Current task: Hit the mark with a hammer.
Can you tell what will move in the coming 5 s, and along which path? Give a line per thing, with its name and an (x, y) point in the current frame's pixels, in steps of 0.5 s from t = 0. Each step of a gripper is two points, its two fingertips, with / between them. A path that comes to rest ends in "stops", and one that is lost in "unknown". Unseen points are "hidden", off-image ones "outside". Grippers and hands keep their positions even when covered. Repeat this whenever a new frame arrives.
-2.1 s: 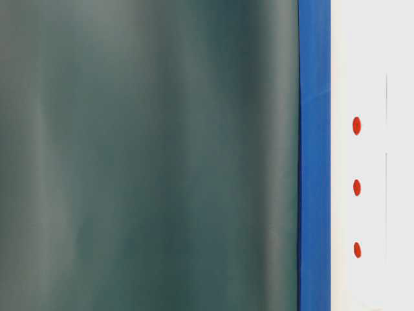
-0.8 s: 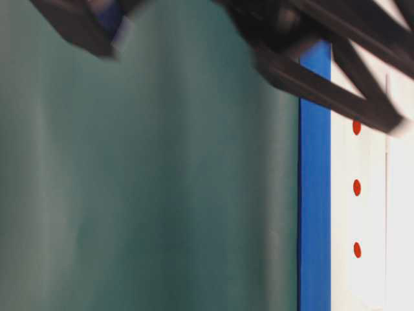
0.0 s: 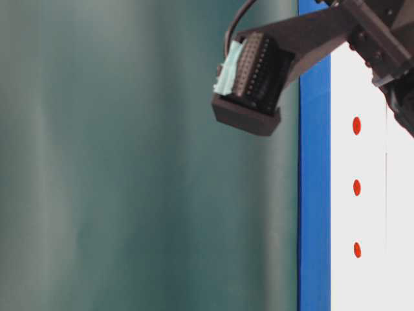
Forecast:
wooden mallet: hidden hidden (316, 229) (243, 205) (219, 182) (193, 188) (166, 193) (158, 195) (155, 196) stops
robot's left gripper: outside outside outside outside outside outside outside outside outside outside (119, 286)/(79, 307)
robot's right gripper: outside outside (306, 160)/(305, 161) (244, 172)/(244, 171) (224, 172)/(223, 169) (191, 184)/(184, 184) (168, 191)/(157, 191) (165, 192)/(154, 192) stops

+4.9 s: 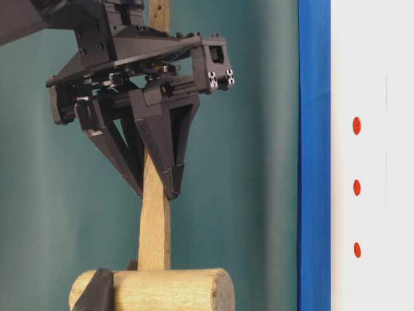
wooden mallet: (154, 196) (155, 195) (162, 195) (172, 199) (175, 203) (171, 209) (169, 211) (175, 208) (183, 197) (191, 184) (219, 175)
robot's left gripper: (117, 291)/outside (113, 284)/(88, 296) (112, 284)/(88, 295) (114, 284)/(92, 295) (98, 296)/outside (92, 310)/outside (93, 310)/outside (103, 303)/outside outside outside outside
robot's right gripper: (162, 192)/(151, 193) (162, 192)/(151, 192) (164, 193)/(147, 193) (196, 192)/(130, 194) (192, 183)/(150, 182) (192, 179)/(170, 177) (192, 176)/(190, 176) (193, 175)/(191, 175) (200, 156)/(199, 156) (209, 129)/(208, 129) (220, 138)/(219, 137)

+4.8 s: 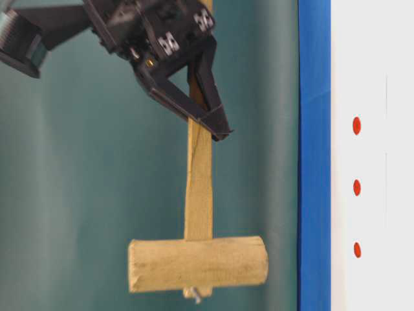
wooden mallet: (199, 175) (253, 174) (289, 169) (243, 145) (266, 124) (250, 97) (215, 80) (223, 83) (230, 86) (232, 123) (222, 195)
robot's right gripper: (214, 135)/(213, 135) (224, 139)/(223, 138) (313, 135)/(311, 134) (238, 117)/(237, 117) (278, 85)/(276, 85) (291, 76)/(289, 76) (232, 16)/(232, 17) outside (254, 21)/(253, 22) (248, 72)/(247, 73) (231, 181)/(230, 180)

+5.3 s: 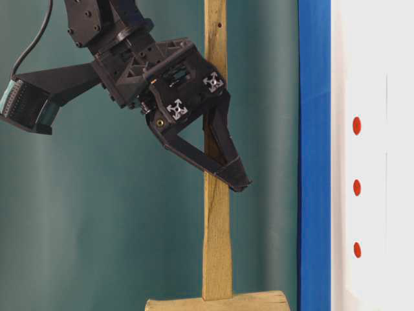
wooden mallet: (217, 207) (217, 208) (218, 208) (218, 209) (221, 210) (226, 212) (205, 211) (197, 217) (197, 218) (202, 210) (210, 196)
robot's left gripper: outside outside (186, 292)/outside (188, 297)/(195, 308) (190, 298)/(197, 309) (193, 298)/(195, 308) (192, 298)/(162, 298) outside outside outside outside
robot's right gripper: (228, 189)/(227, 188) (227, 190)/(226, 188) (228, 190)/(227, 188) (228, 190)/(227, 188) (229, 193)/(226, 186) (228, 179)/(217, 168) (234, 174)/(209, 171) (239, 173)/(210, 172) (236, 172)/(227, 173) (236, 171)/(231, 172) (240, 169)/(236, 170)

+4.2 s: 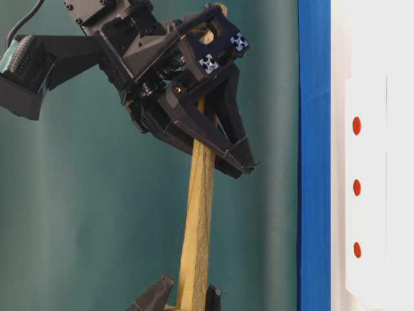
wooden mallet: (197, 218) (206, 204) (214, 190) (222, 175) (266, 183) (310, 191) hidden hidden hidden hidden hidden
robot's left gripper: outside outside/(114, 310) outside outside outside outside outside outside outside outside outside
robot's right gripper: (236, 171)/(231, 172) (239, 170)/(234, 170) (252, 160)/(248, 161) (259, 124)/(256, 125) (266, 121)/(264, 121) (363, 92)/(359, 95) outside outside outside outside outside

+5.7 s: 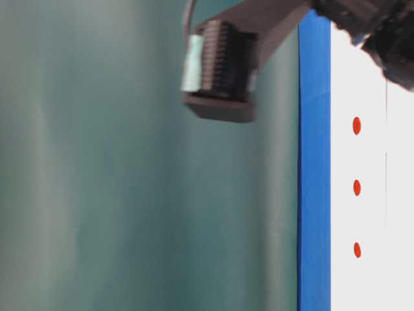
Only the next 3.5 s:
robot's right gripper: outside (371, 102)/(341, 126) (267, 142)/(262, 139) (221, 112)/(224, 113) outside outside outside outside

